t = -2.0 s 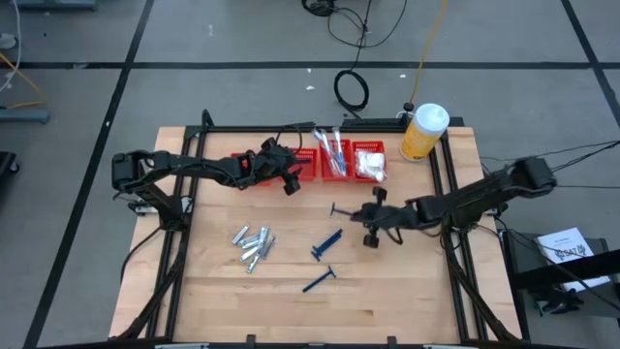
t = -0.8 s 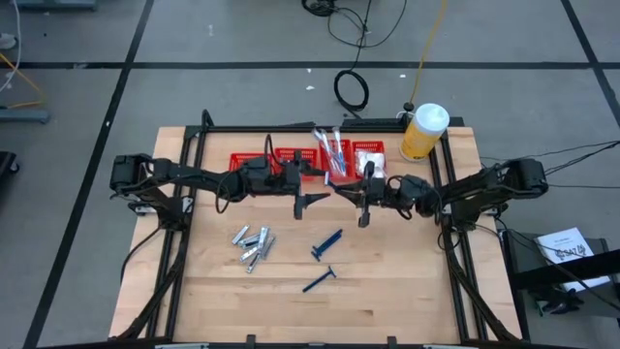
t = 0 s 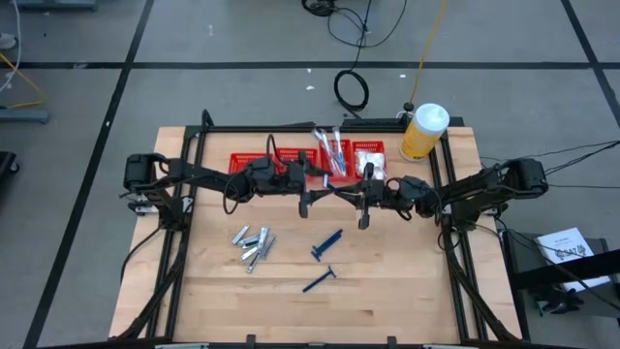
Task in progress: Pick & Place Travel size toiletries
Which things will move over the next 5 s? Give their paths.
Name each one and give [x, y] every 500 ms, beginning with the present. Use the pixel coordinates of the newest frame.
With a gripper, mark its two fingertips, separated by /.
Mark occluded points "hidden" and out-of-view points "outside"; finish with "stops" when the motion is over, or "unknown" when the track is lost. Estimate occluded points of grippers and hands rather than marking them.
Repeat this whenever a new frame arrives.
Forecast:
blue disposable razor: [335, 189] [333, 186] [294, 160] stops
robot's left gripper: [334, 174]/[335, 189] [333, 180]/[333, 182] [294, 154]/[294, 155] [289, 157]/[290, 159] [287, 155]/[292, 165] [294, 151]/[303, 167] [301, 157]/[309, 173] stops
robot's right gripper: [335, 191]/[336, 190] [335, 191]/[336, 185] [338, 190]/[342, 178] [339, 189]/[342, 178] [339, 190]/[342, 178] [338, 227]/[338, 215] [331, 238]/[331, 227] [336, 246]/[335, 235] stops

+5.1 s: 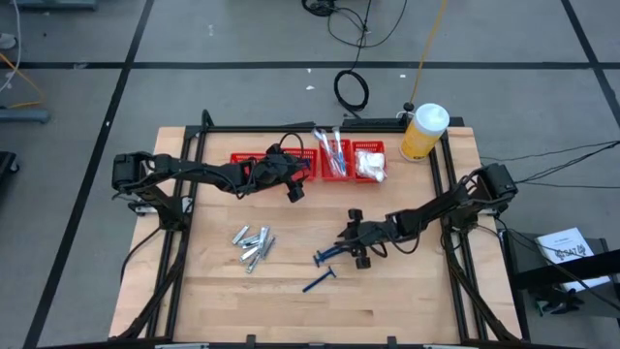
blue disposable razor: [331, 254] [330, 249] [331, 253] [331, 255] [331, 255] [332, 245] [335, 216] [339, 193] [337, 192] [329, 187] [308, 173]
blue disposable razor: [332, 251] [328, 243] [326, 239] [326, 239] [326, 239] [328, 237] [334, 229] [338, 225] stops
robot's left gripper: [300, 159]/[308, 174] [300, 159]/[308, 174] [300, 159]/[308, 174] [300, 159]/[308, 174] [300, 159]/[308, 174] [300, 159]/[308, 174] [304, 163]/[311, 178] [333, 177]/[334, 196] [338, 177]/[339, 197] [340, 188]/[340, 190] [317, 153]/[317, 154]
robot's right gripper: [339, 247]/[338, 237] [340, 233]/[341, 223] [343, 245]/[342, 235] [339, 252]/[337, 241] [339, 261]/[338, 250] [343, 251]/[343, 249] [337, 222]/[337, 221] [343, 193]/[343, 192] [340, 194]/[341, 193] [340, 195]/[340, 193] [339, 193]/[344, 180]

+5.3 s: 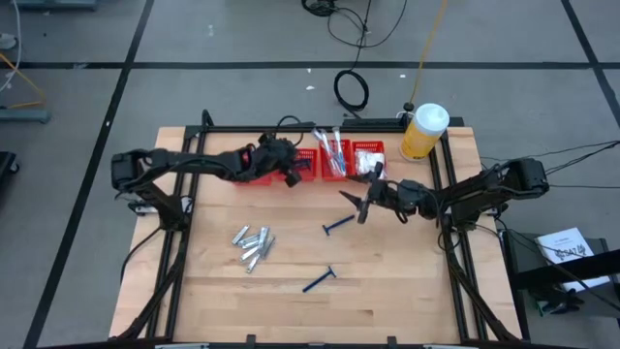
blue disposable razor: [338, 225] [338, 225] [338, 225] [338, 226] [339, 227] [336, 225] [342, 205] [334, 187] [329, 178] [307, 188] [308, 190]
robot's left gripper: [295, 151]/[297, 153] [293, 156]/[296, 161] [293, 153]/[303, 168] [301, 157]/[311, 175] [301, 157]/[310, 175] [301, 158]/[311, 175] [306, 159]/[316, 176] [304, 161]/[312, 179] [288, 160]/[295, 178] [306, 177]/[309, 198] [317, 179]/[319, 201]
robot's right gripper: [339, 190]/[344, 177] [338, 196]/[342, 183] [336, 218]/[337, 205] [342, 230]/[341, 218] [350, 225]/[350, 224] [343, 225]/[343, 224] [345, 205]/[345, 204] [340, 190]/[340, 188] [330, 181]/[330, 180] [311, 193]/[311, 191] [312, 195]/[312, 193]

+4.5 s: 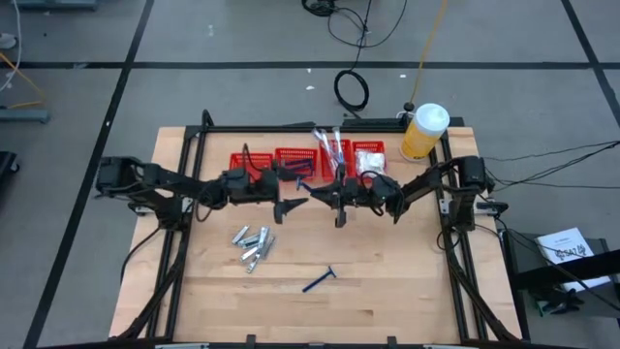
blue disposable razor: [307, 188] [308, 190] [308, 190] [303, 179] [288, 159] [293, 163] [297, 166] [297, 167] [297, 167] hidden [297, 168]
robot's left gripper: [306, 177]/[309, 198] [317, 179]/[319, 201] [318, 187]/[318, 193] [316, 183]/[316, 185] [291, 152]/[291, 152] [297, 158]/[298, 160] [288, 155]/[294, 164] [284, 150]/[295, 166] [298, 161]/[307, 179] [303, 154]/[313, 172] [308, 164]/[318, 180]
robot's right gripper: [311, 193]/[311, 191] [312, 195]/[312, 193] [312, 196]/[312, 194] [312, 197]/[312, 191] [328, 198]/[328, 189] [327, 197]/[328, 190] [327, 201]/[328, 192] [327, 201]/[328, 192] [328, 218]/[327, 209] [325, 274]/[322, 265] [323, 284]/[318, 270]

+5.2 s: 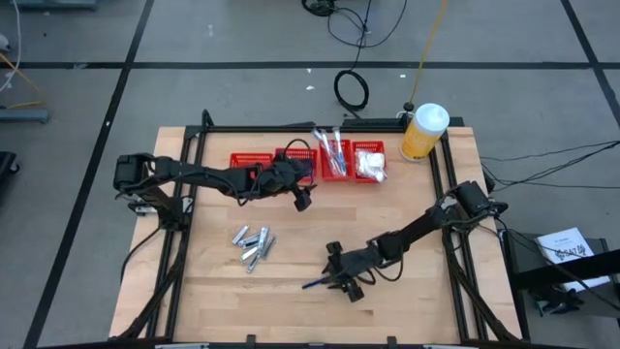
blue disposable razor: [319, 282] [320, 276] [324, 261] [325, 251] [324, 248] [322, 248] [333, 232] [345, 211] [346, 198] [339, 204] [332, 197]
robot's left gripper: [307, 167]/[316, 183] [305, 168]/[314, 184] [304, 169]/[313, 185] [301, 171]/[310, 186] [301, 171]/[310, 186] [301, 172]/[310, 186] [303, 171]/[311, 186] [315, 172]/[320, 187] [331, 189]/[332, 205] [337, 191]/[338, 207] [337, 203]/[337, 204]
robot's right gripper: [328, 286]/[323, 273] [329, 270]/[327, 264] [326, 258]/[326, 258] [319, 251]/[319, 251] [328, 255]/[328, 242] [330, 251]/[330, 244] [333, 243]/[333, 242] [348, 197]/[348, 195] [343, 198]/[343, 197] [336, 203]/[336, 202] [336, 204]/[336, 203]

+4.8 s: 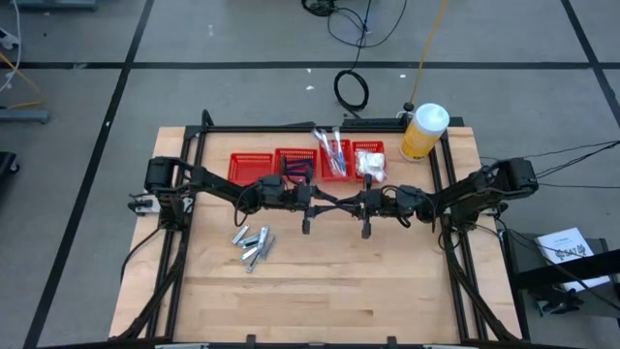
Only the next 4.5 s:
blue disposable razor: [339, 204] [322, 188] [306, 172] [296, 163] stops
robot's left gripper: [338, 200]/[337, 206] [337, 198]/[337, 198] [311, 164]/[312, 165] [291, 158]/[291, 160] [289, 155]/[292, 162] [289, 153]/[296, 171] [284, 165]/[290, 184] [241, 212]/[253, 228] [229, 224]/[243, 236] [224, 231]/[237, 240]

